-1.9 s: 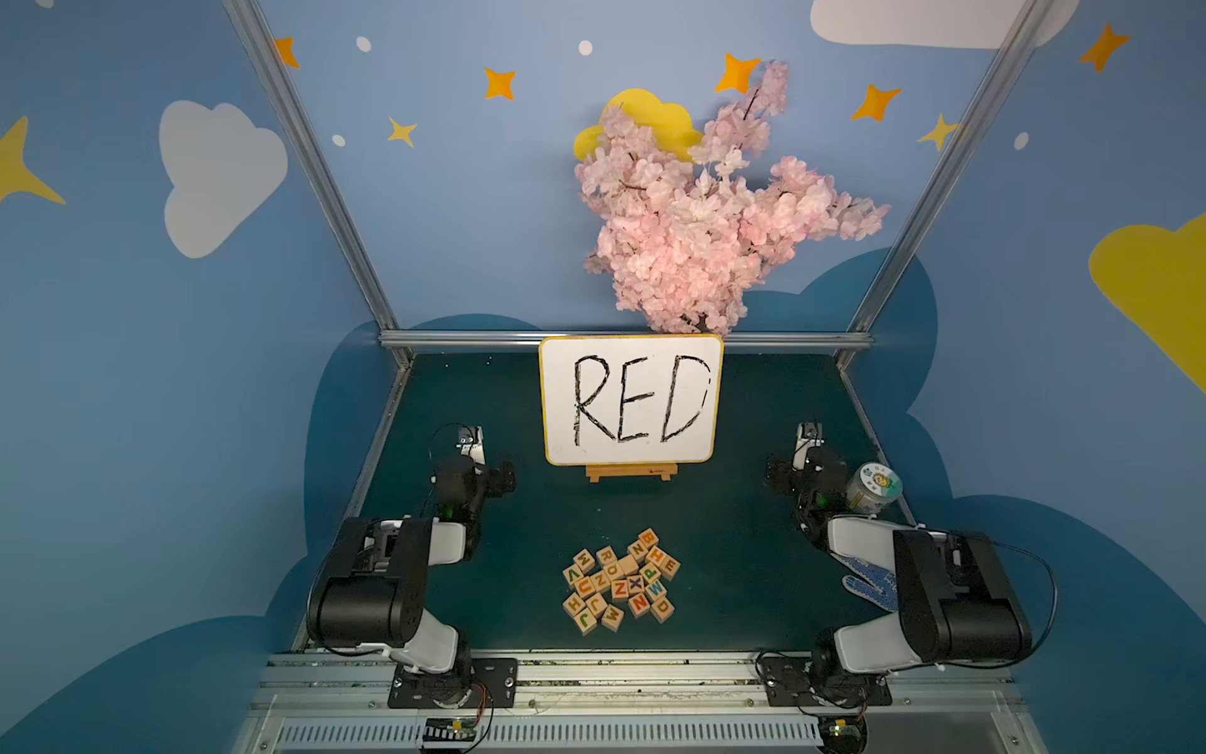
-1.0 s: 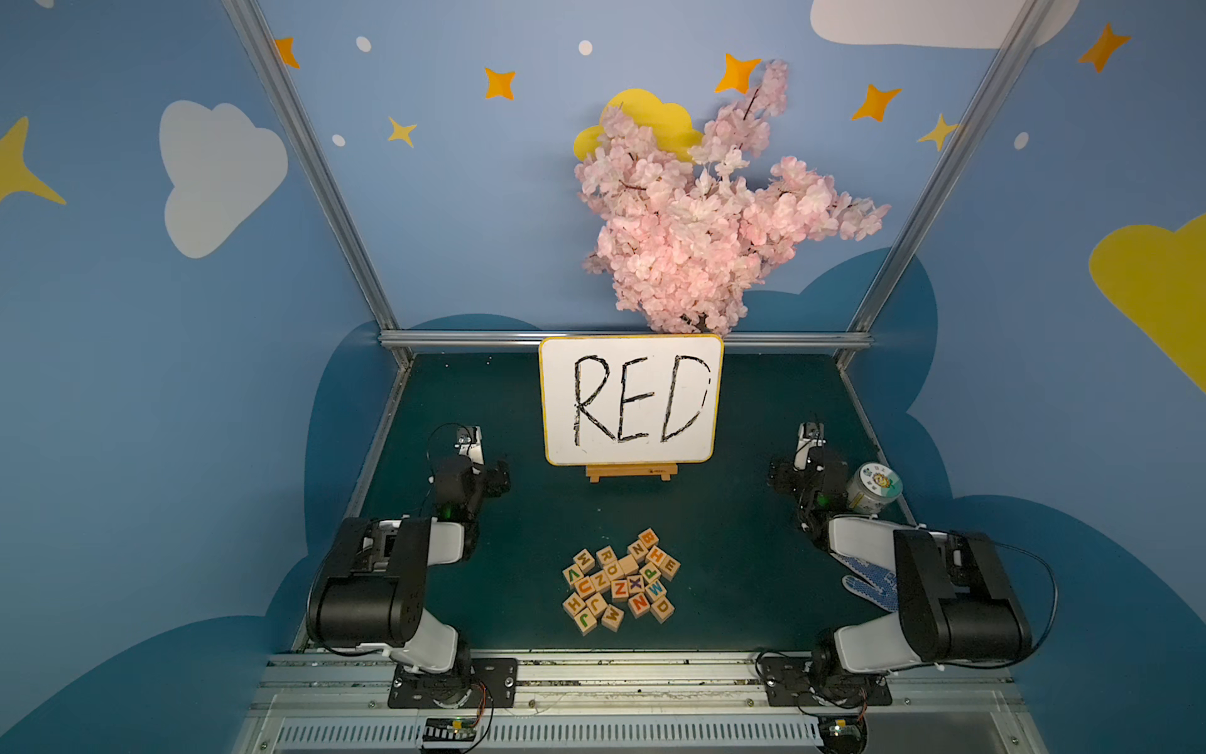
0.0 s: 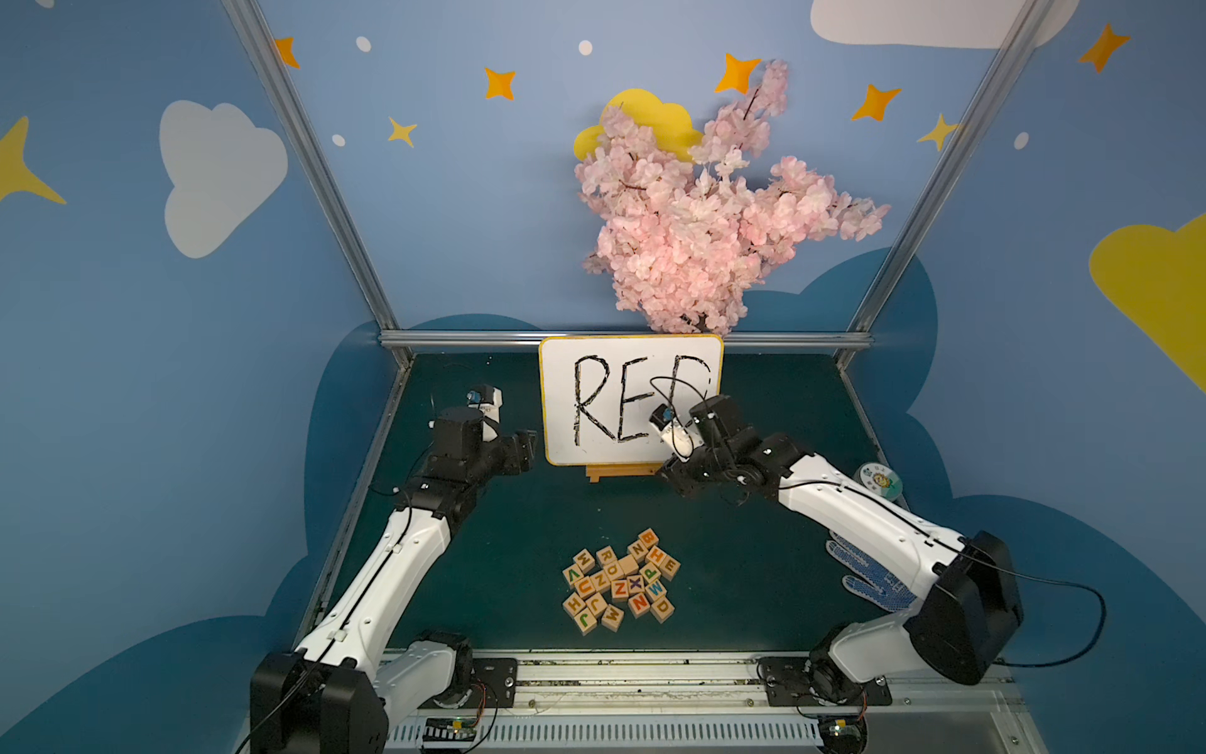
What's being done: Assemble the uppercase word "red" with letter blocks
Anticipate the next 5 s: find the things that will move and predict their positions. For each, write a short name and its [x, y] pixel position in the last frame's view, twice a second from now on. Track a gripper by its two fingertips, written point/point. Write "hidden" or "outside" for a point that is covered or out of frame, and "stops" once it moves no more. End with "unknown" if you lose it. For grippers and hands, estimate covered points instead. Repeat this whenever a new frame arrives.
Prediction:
wooden letter R block: [607, 556] [607, 556] [607, 556] [607, 556] hidden hidden hidden hidden [601, 526] [592, 514] [586, 507]
left gripper: [531, 464]/[533, 434] [533, 491]/[535, 459] [532, 502]/[533, 468] [533, 501]/[534, 467] [533, 501]/[535, 467] [533, 501]/[535, 467] [530, 501]/[531, 467] [530, 501]/[531, 466] [525, 498]/[524, 463] [520, 501]/[517, 466] [515, 520]/[513, 484]
right gripper: [680, 496]/[661, 473] [642, 530]/[623, 510] [617, 555]/[598, 536] [612, 560]/[594, 542] [610, 564]/[591, 547] [609, 565]/[590, 549] [607, 564]/[594, 550] [607, 564]/[594, 550] [605, 538]/[591, 525] [596, 521]/[585, 507] [590, 515]/[582, 500]

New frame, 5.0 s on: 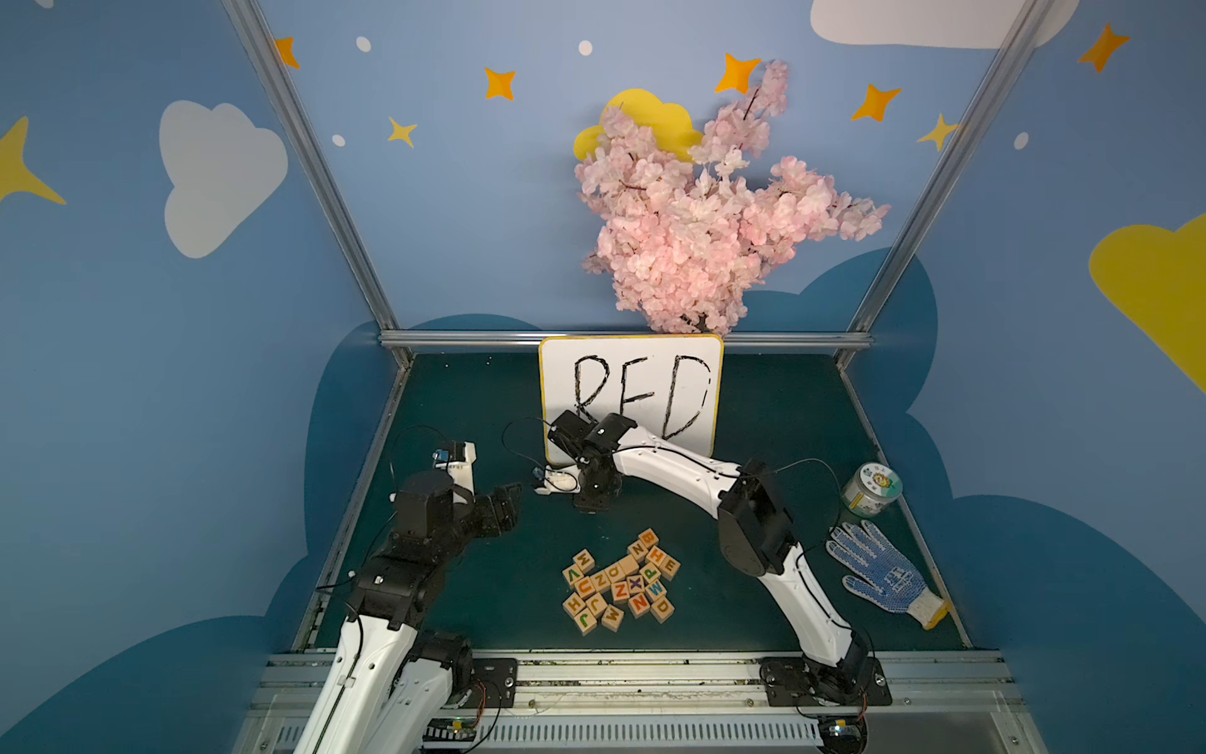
left gripper: [514, 522]/[513, 486] [526, 533]/[530, 500] [533, 532]/[537, 498] [533, 533]/[537, 498] [533, 533]/[537, 498] [533, 533]/[539, 499] [539, 508]/[546, 475] [580, 485]/[592, 459] [599, 509]/[615, 488] [595, 529]/[614, 508] [594, 532]/[612, 511]
right gripper: [590, 515]/[582, 500] [586, 516]/[580, 501] [584, 516]/[579, 500] [584, 516]/[579, 498] [584, 518]/[579, 496] [590, 511]/[583, 488] [634, 506]/[620, 486] [681, 547]/[663, 529] [685, 569]/[666, 550] [680, 577]/[661, 558] [676, 576]/[659, 560]

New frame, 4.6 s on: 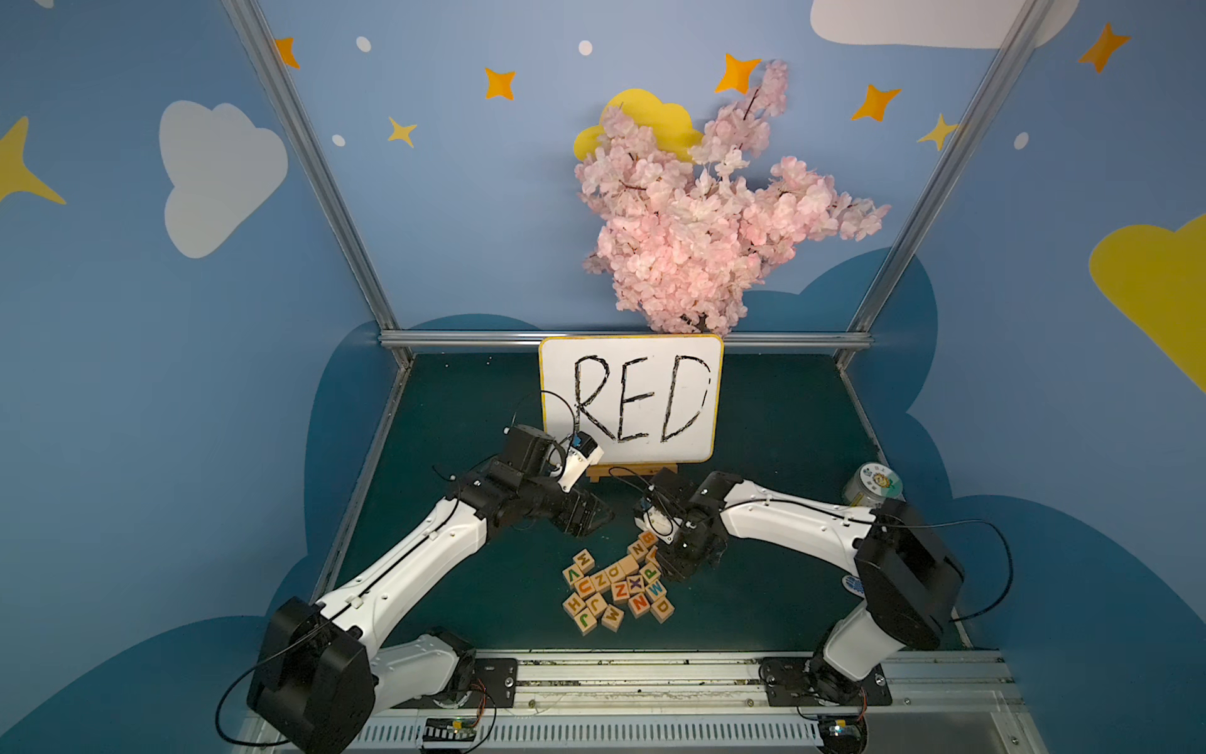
left gripper: [594, 532]/[612, 511] [594, 532]/[612, 511] [594, 532]/[612, 511] [584, 528]/[601, 505] [573, 535]/[588, 509] [563, 548]/[579, 520] [554, 560]/[569, 532] stops
right gripper: [678, 579]/[660, 560] [676, 576]/[659, 560] [673, 573]/[658, 560] [678, 543]/[663, 530] [648, 505]/[635, 492] [640, 508]/[630, 494] [631, 511]/[626, 496] stops

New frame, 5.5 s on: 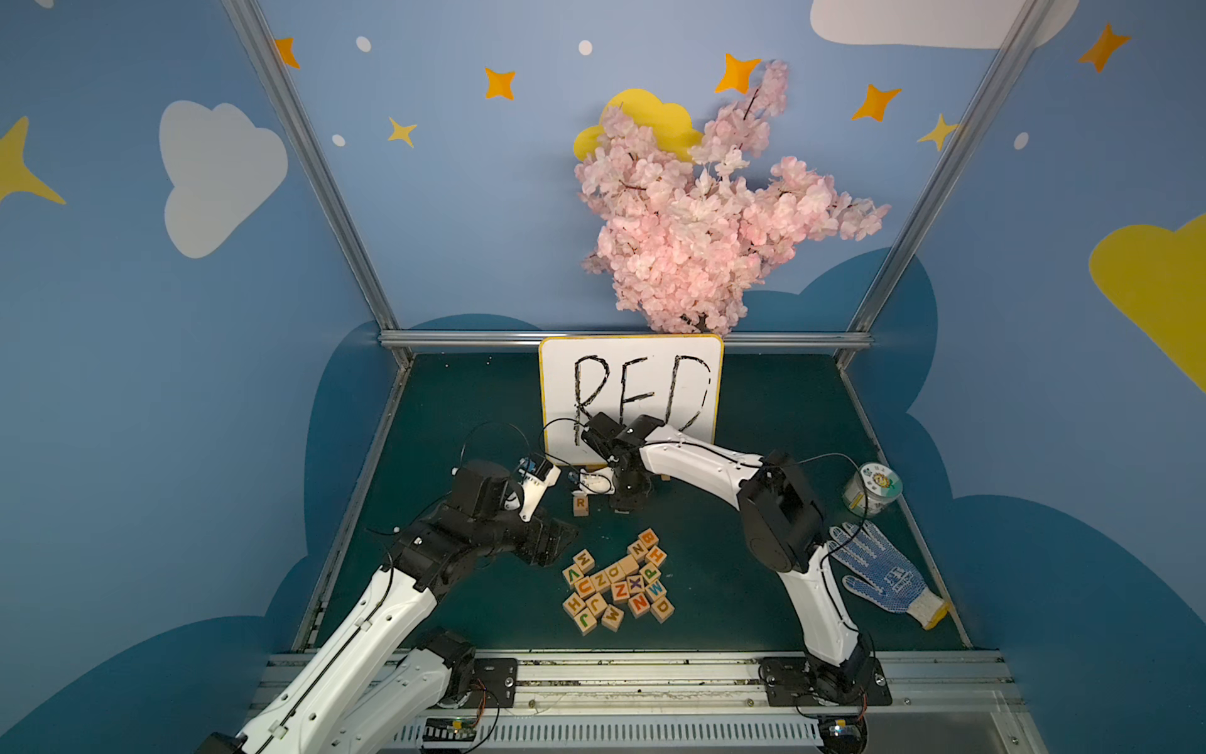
left gripper: [552, 560]/[567, 530] [552, 560]/[567, 530] [552, 560]/[567, 530] [552, 560]/[567, 530] [552, 555]/[566, 524] [552, 509]/[565, 479] [541, 496]/[553, 465] stops

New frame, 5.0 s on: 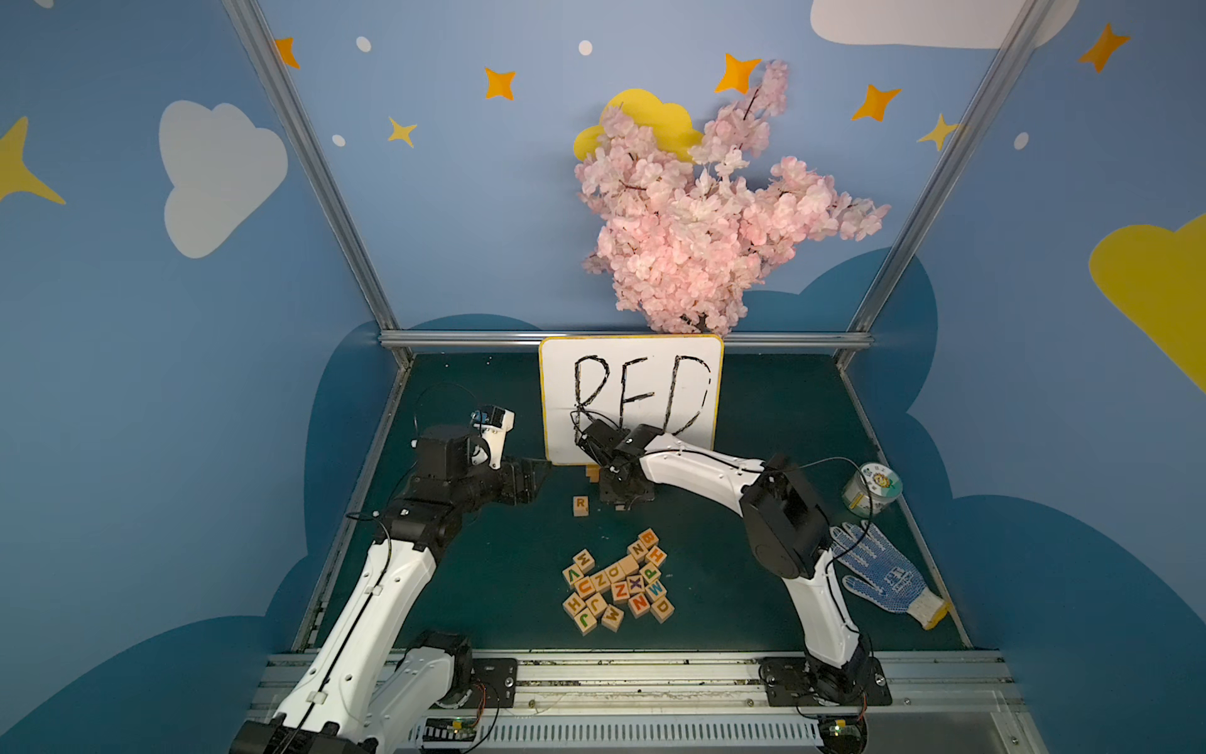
left gripper: [535, 496]/[546, 464] [535, 496]/[546, 464] [535, 495]/[546, 463] [538, 496]/[550, 464] [556, 519]/[573, 488] stops
right gripper: [631, 505]/[603, 503] [633, 505]/[606, 503] [637, 504]/[609, 502] [657, 505]/[629, 499] [684, 584]/[663, 563] [672, 627]/[650, 607] [668, 624]/[647, 604] [665, 622]/[649, 603] [670, 620]/[655, 605] [693, 612]/[678, 597] [713, 577]/[698, 561]

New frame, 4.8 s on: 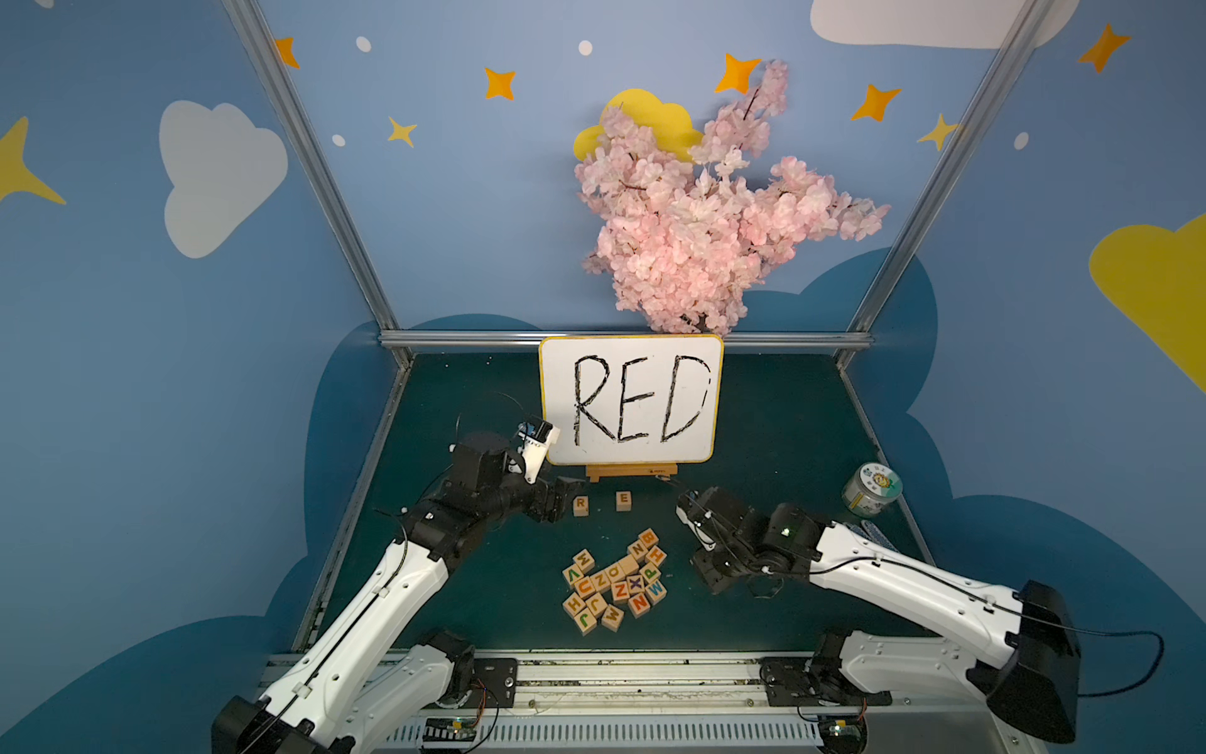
right gripper: [716, 590]/[701, 573] [709, 562]/[693, 547] [694, 544]/[679, 530] [688, 539]/[671, 522] [697, 530]/[678, 514] [711, 535]/[687, 517] [702, 535]/[677, 516] [692, 532]/[669, 515] stops

